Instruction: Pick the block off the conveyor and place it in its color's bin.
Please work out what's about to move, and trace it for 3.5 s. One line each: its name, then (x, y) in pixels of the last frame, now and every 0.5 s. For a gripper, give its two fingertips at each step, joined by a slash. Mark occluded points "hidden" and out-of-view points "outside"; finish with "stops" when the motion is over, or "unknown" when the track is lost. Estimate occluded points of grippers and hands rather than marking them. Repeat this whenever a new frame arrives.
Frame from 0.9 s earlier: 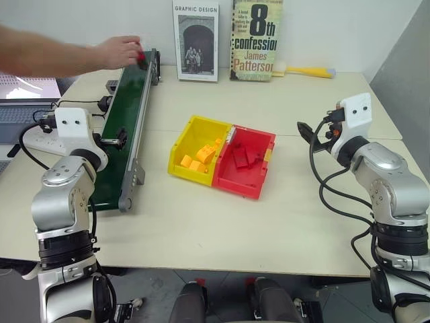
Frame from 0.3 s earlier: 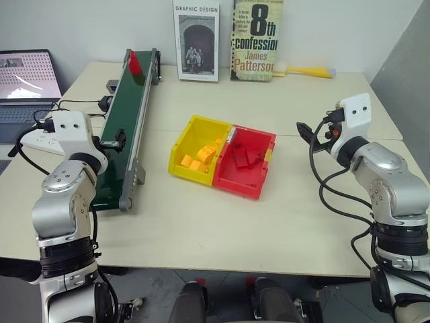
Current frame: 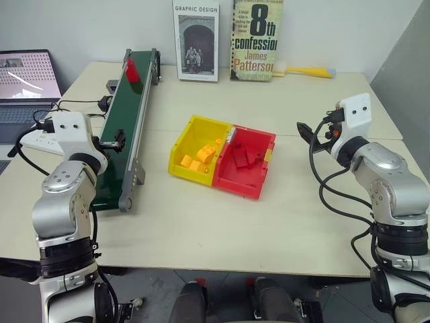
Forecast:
red block: (132, 71) (127, 85) (122, 101) (116, 121) (110, 140) (149, 116) (244, 145) (235, 174)
left gripper: (83, 131)/(121, 132) (88, 132)/(126, 133) (93, 133)/(130, 133) (94, 134)/(130, 135) (101, 138)/(121, 139) (144, 110)/(163, 113) (247, 135)/(261, 149) (231, 123)/(246, 149)
right gripper: (297, 122)/(330, 113) (271, 127)/(294, 108) (253, 153)/(263, 122) (253, 154)/(263, 123) (254, 154)/(264, 124) (267, 158)/(279, 128) (279, 169)/(296, 139) (280, 166)/(298, 139)

